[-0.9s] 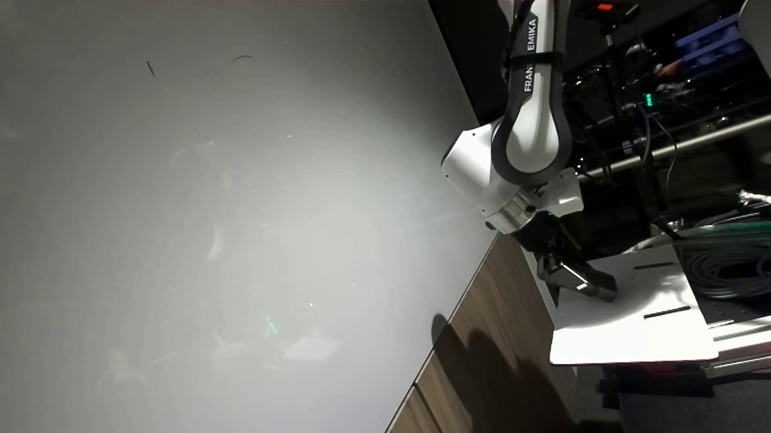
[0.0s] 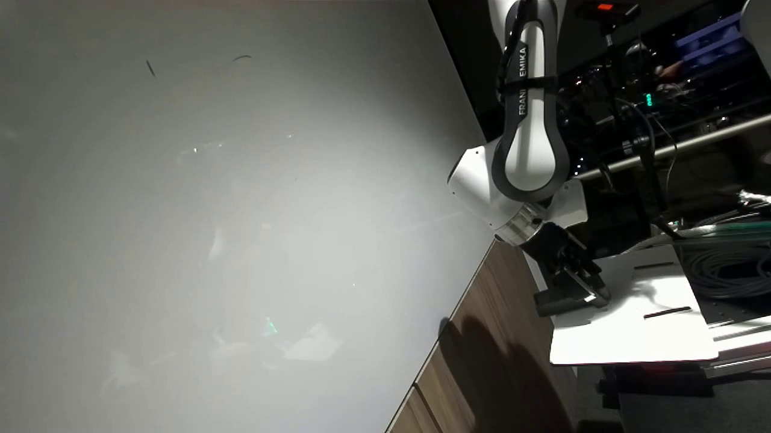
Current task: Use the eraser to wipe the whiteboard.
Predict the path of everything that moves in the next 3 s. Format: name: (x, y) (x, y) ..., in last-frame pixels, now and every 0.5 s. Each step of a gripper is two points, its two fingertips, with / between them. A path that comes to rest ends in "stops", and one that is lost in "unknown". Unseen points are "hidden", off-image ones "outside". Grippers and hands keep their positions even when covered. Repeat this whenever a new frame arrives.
gripper: (597, 273)/(604, 303) (595, 278)/(602, 309) (605, 287)/(617, 319) (595, 272)/(605, 303) (559, 238)/(563, 265) (506, 203)/(501, 225) (501, 195)/(496, 216)

